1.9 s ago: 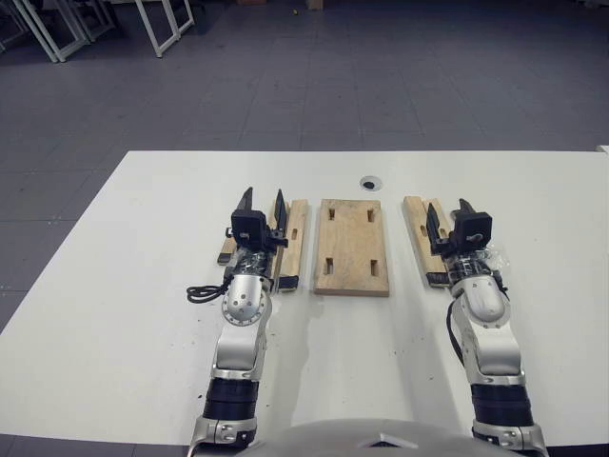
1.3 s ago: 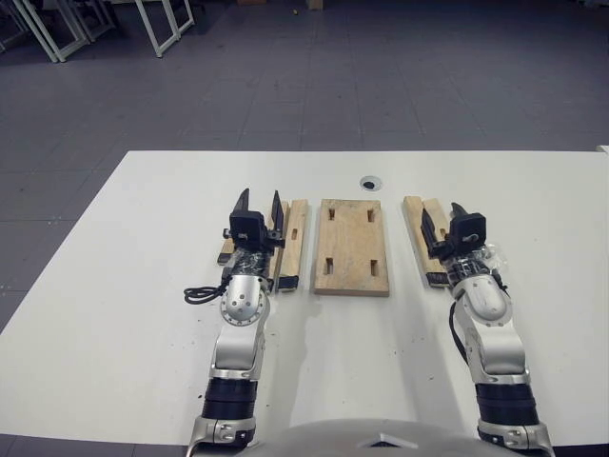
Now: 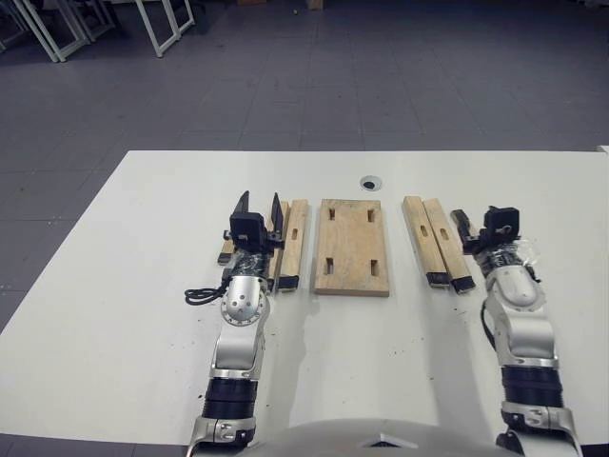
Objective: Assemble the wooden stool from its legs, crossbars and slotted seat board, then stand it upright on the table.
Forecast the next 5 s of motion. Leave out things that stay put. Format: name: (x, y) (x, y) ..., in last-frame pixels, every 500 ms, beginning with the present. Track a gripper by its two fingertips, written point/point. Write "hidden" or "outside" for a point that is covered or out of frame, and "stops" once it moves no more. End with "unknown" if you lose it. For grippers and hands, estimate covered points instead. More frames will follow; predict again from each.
black-tipped wooden crossbar: (473, 234) (470, 233) (463, 234) (442, 195) (392, 170) (353, 197) (348, 207) (299, 195) (265, 193) (264, 204) (263, 214)
left gripper: (248, 190)/(276, 192) (244, 191)/(271, 193) (243, 193)/(270, 195) (269, 193)/(293, 191) (311, 178)/(326, 175) (318, 171)/(329, 167) (311, 177)/(319, 172) (263, 167)/(270, 163) (236, 167)/(243, 164) (242, 180)/(250, 176) (247, 187)/(256, 183)
right gripper: (458, 217)/(490, 207) (469, 248)/(497, 241) (462, 246)/(484, 241) (444, 211)/(462, 205) (402, 192)/(415, 179) (370, 217)/(379, 201) (365, 227)/(375, 210) (374, 241)/(385, 219) (381, 249)/(394, 225) (383, 248)/(397, 225) (385, 248)/(399, 225)

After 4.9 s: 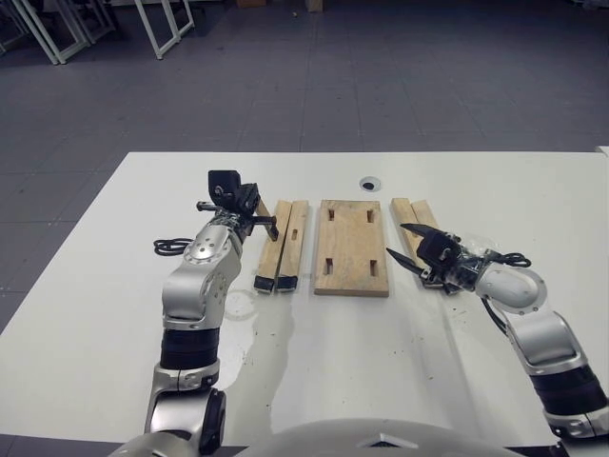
slotted wooden leg: (273, 245) (271, 245) (268, 246) (266, 247) (266, 247) (267, 246) (287, 231) (335, 195) (383, 159) (426, 134) (462, 125)
black-tipped wooden crossbar: (264, 213) (261, 215) (257, 217) (257, 217) (259, 216) (256, 216) (269, 199) (300, 160) (330, 121) (367, 94) (415, 87)
left gripper: (247, 189)/(256, 186) (245, 178)/(258, 175) (243, 167)/(259, 164) (233, 148)/(254, 146) (221, 179)/(248, 178) (243, 270)/(269, 268) (260, 261)/(282, 260) (289, 239)/(309, 240) (318, 218)/(335, 221) (328, 220)/(345, 224) (309, 257)/(330, 261)
right gripper: (385, 248)/(400, 225) (384, 248)/(398, 225) (383, 248)/(397, 225) (382, 248)/(396, 226) (383, 252)/(397, 230) (383, 253)/(397, 231) (379, 242)/(393, 223) (371, 217)/(384, 203) (364, 191)/(375, 183) (371, 169)/(383, 165) (402, 152)/(417, 150)

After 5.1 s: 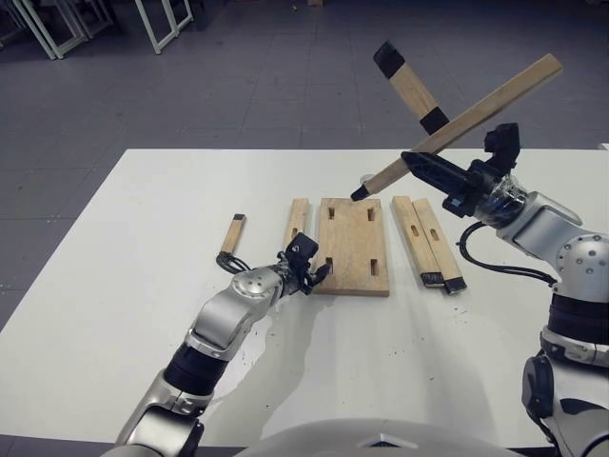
slotted wooden seat board: (351, 247) (314, 282) (313, 279) (314, 281) (315, 284) (317, 286) (323, 277) (326, 273) (328, 272) (324, 275) (337, 256)
slotted wooden leg: (461, 126) (433, 174) (390, 207) (395, 208) (401, 209) (397, 217) (397, 209) (398, 203) (403, 200) (398, 207) (400, 184)
slotted wooden leg: (292, 243) (285, 243) (284, 240) (284, 240) (284, 240) (284, 240) (284, 240) (285, 239) (285, 238) (284, 239) (291, 230)
black-tipped wooden crossbar: (413, 89) (383, 161) (349, 195) (354, 195) (360, 194) (357, 205) (357, 199) (358, 193) (362, 192) (357, 196) (361, 178)
left gripper: (309, 259)/(329, 265) (273, 275)/(282, 298) (273, 258)/(278, 283) (274, 257)/(279, 282) (275, 256)/(280, 281) (277, 258)/(283, 281) (282, 253)/(290, 277) (285, 252)/(293, 275) (288, 250)/(296, 272) (281, 253)/(292, 273) (291, 247)/(308, 258)
right gripper: (401, 154)/(415, 152) (389, 212)/(404, 198) (359, 238)/(375, 224) (364, 238)/(380, 224) (369, 239)/(385, 225) (365, 249)/(381, 234) (367, 240)/(382, 225) (399, 228)/(415, 212) (387, 130)/(409, 119) (469, 52)/(491, 50) (460, 178)/(485, 174)

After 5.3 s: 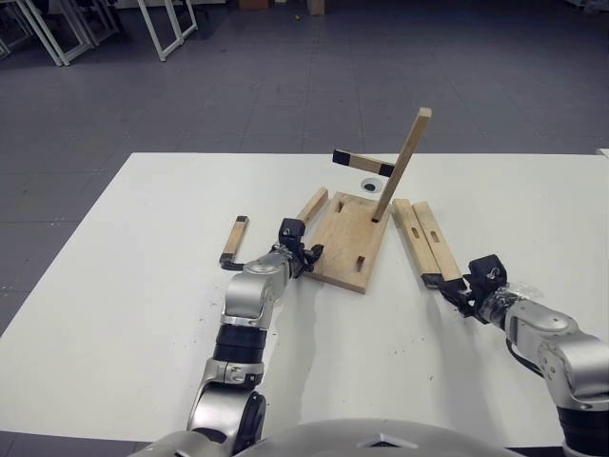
slotted wooden seat board: (348, 241) (345, 246) (341, 252) (344, 257) (376, 260) (382, 257) (382, 257) (382, 257) (382, 257) (382, 257) (384, 264)
slotted wooden leg: (402, 166) (400, 170) (399, 174) (397, 175) (393, 165) (390, 162) (390, 162) (390, 162) (390, 162) (390, 162) (379, 171)
slotted wooden leg: (297, 223) (297, 223) (297, 223) (300, 224) (314, 230) stops
slotted wooden leg: (417, 243) (412, 238) (408, 233) (404, 228) stops
slotted wooden leg: (439, 248) (460, 181) (481, 115) (488, 60) (439, 48) (380, 110) (345, 166) (333, 207) (308, 185) (307, 190) (308, 201)
black-tipped wooden crossbar: (364, 164) (362, 167) (360, 171) (358, 174) (357, 178) (356, 178) (356, 178) (356, 178) (356, 178) (356, 178) (350, 192)
left gripper: (301, 243)/(322, 247) (292, 244)/(312, 251) (284, 246)/(303, 256) (288, 255)/(306, 268) (344, 290)/(360, 311) (337, 244)/(353, 256) (343, 193)/(360, 195) (343, 205)/(358, 208) (319, 185)/(329, 188) (317, 190)/(331, 203) (318, 200)/(329, 215)
right gripper: (438, 284)/(464, 276) (454, 225)/(483, 219) (470, 165)/(501, 163) (475, 115)/(507, 113) (431, 98)/(462, 93) (397, 169)/(417, 159) (383, 228)/(394, 209) (374, 258)/(381, 238) (385, 270)/(387, 249) (413, 261)/(427, 253) (416, 264)/(429, 255)

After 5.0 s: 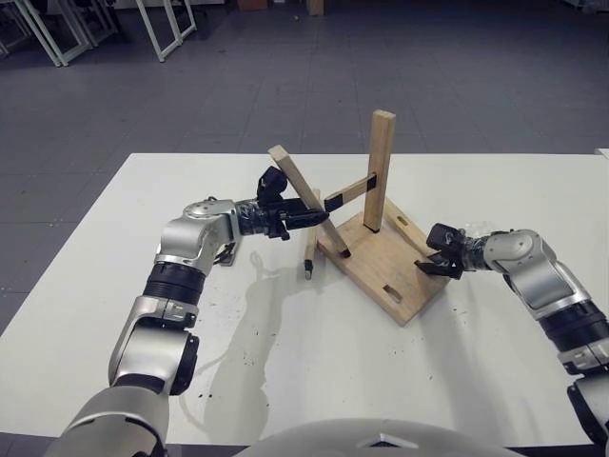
slotted wooden seat board: (384, 264) (385, 279) (384, 284) (385, 283) (388, 285) (386, 273) (386, 273) (374, 279) (366, 283) stops
slotted wooden leg: (379, 171) (379, 181) (380, 184) (388, 183) (401, 183) (399, 173) (397, 174) (399, 182) (401, 187) stops
slotted wooden leg: (308, 201) (309, 213) (314, 215) (321, 211) (331, 206) (328, 197) (327, 198) (321, 195) stops
black-tipped wooden crossbar: (350, 192) (350, 204) (351, 206) (357, 204) (367, 202) (366, 192) (365, 193) (362, 196) stops
black-tipped wooden crossbar: (231, 239) (231, 239) (231, 239) (231, 239) (231, 239) (231, 239) (231, 239) (231, 238) (243, 164) (265, 40) (297, 67)
left gripper: (318, 200)/(329, 215) (318, 214)/(331, 229) (322, 217)/(335, 233) (328, 214)/(341, 229) (338, 209)/(348, 226) (334, 196)/(347, 211) (243, 242)/(262, 249) (215, 254)/(237, 256) (228, 187)/(250, 192) (240, 82)/(263, 94) (270, 100)/(292, 114)
right gripper: (416, 264)/(429, 255) (419, 279)/(427, 258) (421, 199)/(437, 177) (391, 161)/(408, 147) (340, 193)/(348, 188) (394, 170)/(402, 165) (424, 243)/(432, 238) (416, 280)/(423, 275) (391, 217)/(403, 213) (371, 104)/(390, 101) (366, 79)/(386, 72)

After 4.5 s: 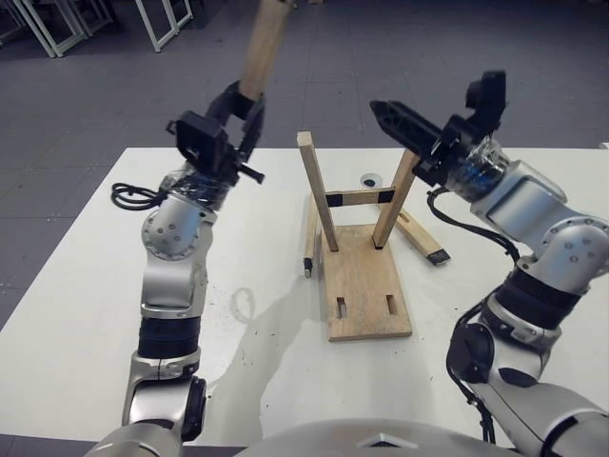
slotted wooden leg: (410, 227) (410, 227) (410, 227) (410, 227) (410, 227) (413, 227) (450, 252) (459, 263) stops
black-tipped wooden crossbar: (265, 40) (297, 67) (328, 94) (359, 96) (398, 166) (417, 195) (456, 218) (470, 231) stops
left gripper: (240, 82)/(263, 94) (270, 100)/(292, 114) (300, 118)/(321, 134) (289, 123)/(320, 142) (259, 141)/(286, 158) (249, 153)/(275, 167) (253, 162)/(278, 176) (253, 165)/(278, 178) (253, 167)/(277, 180) (252, 169)/(277, 182) (252, 176)/(276, 188)
right gripper: (371, 104)/(390, 101) (366, 79)/(386, 72) (362, 54)/(382, 43) (383, 43)/(398, 31) (406, 135)/(415, 124) (416, 175)/(425, 164) (455, 196)/(465, 186) (472, 210)/(484, 201) (470, 191)/(482, 185) (464, 164)/(478, 162) (459, 216)/(481, 214)

